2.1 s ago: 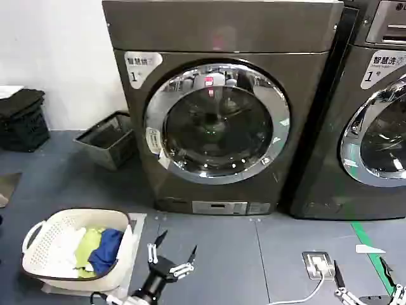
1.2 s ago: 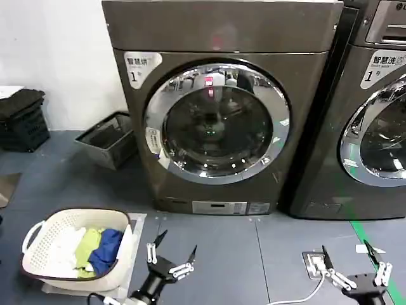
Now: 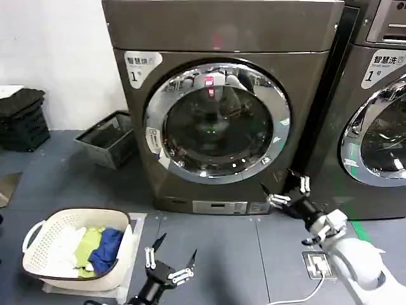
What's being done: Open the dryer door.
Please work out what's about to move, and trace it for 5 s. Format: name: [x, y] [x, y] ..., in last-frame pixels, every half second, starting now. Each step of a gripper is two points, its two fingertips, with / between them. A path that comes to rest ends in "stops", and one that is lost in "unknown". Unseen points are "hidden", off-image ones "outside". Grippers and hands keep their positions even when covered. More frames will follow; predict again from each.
right gripper: [261, 183]/[288, 169] [245, 167]/[269, 153] [231, 161]/[255, 146] [211, 160]/[236, 144] [199, 156]/[221, 139] [189, 153]/[212, 136] [180, 152]/[203, 133] [169, 152]/[191, 133] [156, 152]/[179, 133] [148, 152]/[169, 132] [145, 154]/[164, 133]

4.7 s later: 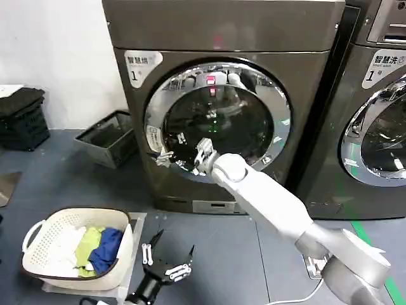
round chrome and glass dryer door: [217, 123] [217, 123] [217, 126] [216, 129] [215, 135] [215, 143] [222, 155] [232, 165] [244, 171] [255, 176] [284, 185]
left gripper: [163, 229]/[194, 245] [163, 229]/[193, 245] [161, 228]/[192, 243] [154, 224]/[185, 239] [130, 211]/[160, 226] [106, 196]/[137, 208] [107, 190]/[138, 200] [124, 187]/[154, 200] [158, 187]/[184, 208] [193, 192]/[217, 225] [230, 195]/[249, 229]
right gripper: [146, 152]/[166, 132] [144, 154]/[163, 133] [142, 163]/[161, 141] [142, 172]/[160, 148] [148, 189]/[162, 161] [149, 211]/[164, 177] [169, 241]/[182, 201] [198, 255]/[209, 211] [242, 245]/[253, 205] [320, 245]/[349, 218] outside

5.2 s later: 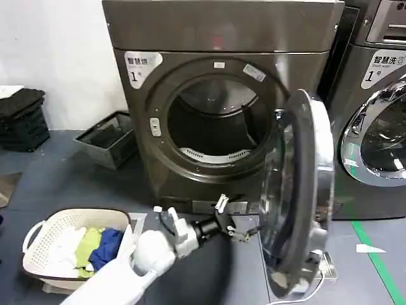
round chrome and glass dryer door: [300, 190] [332, 194] [351, 189] [361, 180] [364, 173] [364, 170] stops
left gripper: [244, 195]/[263, 226] [275, 198]/[294, 236] [305, 201]/[324, 236] [341, 205]/[362, 243] [338, 195]/[359, 226] [326, 188]/[348, 215] [351, 198]/[377, 232] [323, 198]/[351, 234] [234, 192]/[262, 217] [144, 192]/[173, 203] [102, 202]/[130, 202]

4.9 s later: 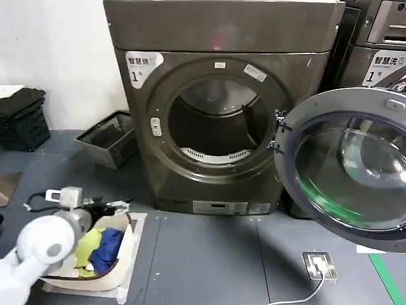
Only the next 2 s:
left gripper: [104, 198]/[133, 200] [93, 221]/[119, 214] [72, 231]/[98, 215] [57, 240]/[85, 222] [57, 243]/[85, 225]

